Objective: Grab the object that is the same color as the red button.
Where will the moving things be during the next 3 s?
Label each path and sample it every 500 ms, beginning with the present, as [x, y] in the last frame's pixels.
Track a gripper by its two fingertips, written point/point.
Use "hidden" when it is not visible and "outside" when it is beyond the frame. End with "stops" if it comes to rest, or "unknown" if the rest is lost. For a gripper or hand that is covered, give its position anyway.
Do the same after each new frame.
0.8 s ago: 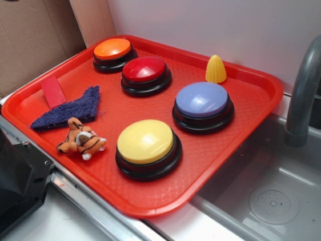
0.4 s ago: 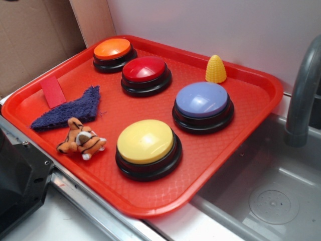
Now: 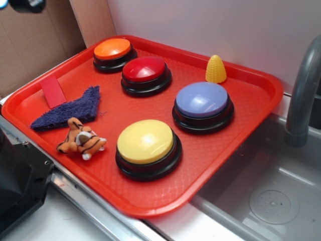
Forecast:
red rectangular block: [53, 92] [53, 92] [53, 92] [53, 92] [53, 92] [53, 88] [53, 83]
robot's right gripper: [9, 15]/[39, 16] [23, 46]/[59, 41] [16, 72]/[52, 62] [23, 76]/[56, 63] [31, 85]/[64, 74] [51, 92]/[80, 83] [47, 91]/[72, 87]

